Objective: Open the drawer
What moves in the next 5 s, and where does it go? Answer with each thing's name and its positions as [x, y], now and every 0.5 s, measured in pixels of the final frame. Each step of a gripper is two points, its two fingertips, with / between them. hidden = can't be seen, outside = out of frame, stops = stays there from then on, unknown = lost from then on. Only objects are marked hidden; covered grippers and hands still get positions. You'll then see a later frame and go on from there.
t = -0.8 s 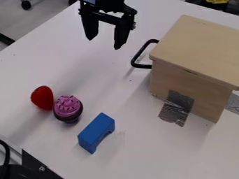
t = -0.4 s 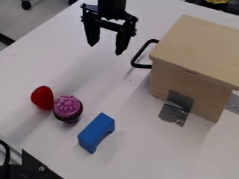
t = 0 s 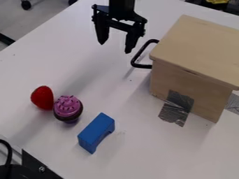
wooden drawer with red front: [192, 69] [192, 69] [192, 69] [192, 69] [192, 69] [192, 69] [192, 69] [191, 68] [184, 65] [180, 63] [178, 62]
black robot gripper: [102, 44]/[127, 53] [102, 53]/[126, 63] [105, 55]/[128, 64] [112, 46]/[135, 54] [119, 43]/[142, 51] [122, 44]/[144, 53] [115, 62]/[137, 71] [122, 63]/[135, 68] [121, 59]/[130, 62] [120, 57]/[126, 59] [119, 56]/[125, 58]

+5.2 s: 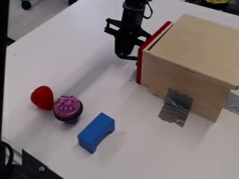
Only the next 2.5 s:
wooden drawer with red front: [177, 62] [169, 59] [162, 56] [158, 53] [153, 51] [149, 50]
black robot gripper: [118, 56]/[124, 58] [110, 53]/[116, 55] [103, 50]/[108, 52] [99, 45]/[105, 47] [96, 42]/[101, 44] [92, 39]/[99, 42]

